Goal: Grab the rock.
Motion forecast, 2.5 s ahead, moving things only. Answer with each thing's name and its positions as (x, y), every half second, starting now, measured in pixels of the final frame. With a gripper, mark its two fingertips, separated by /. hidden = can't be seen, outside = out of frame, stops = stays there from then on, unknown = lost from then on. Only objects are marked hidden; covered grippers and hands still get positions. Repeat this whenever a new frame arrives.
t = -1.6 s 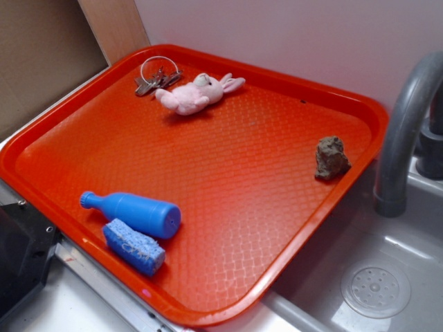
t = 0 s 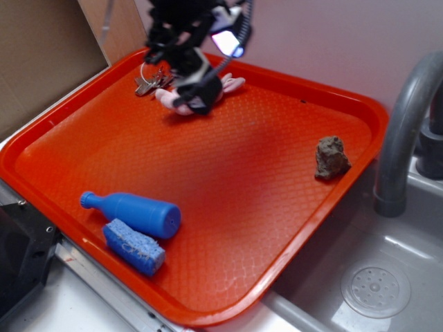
brown rock: (332, 158) (332, 158) (332, 158) (333, 158) (332, 158) (282, 158)
robot's right gripper: (262, 45)/(238, 90) (339, 94)/(306, 135) (359, 131)/(321, 168) (374, 152)/(333, 188) (379, 167)/(346, 194) (306, 137)/(285, 167)

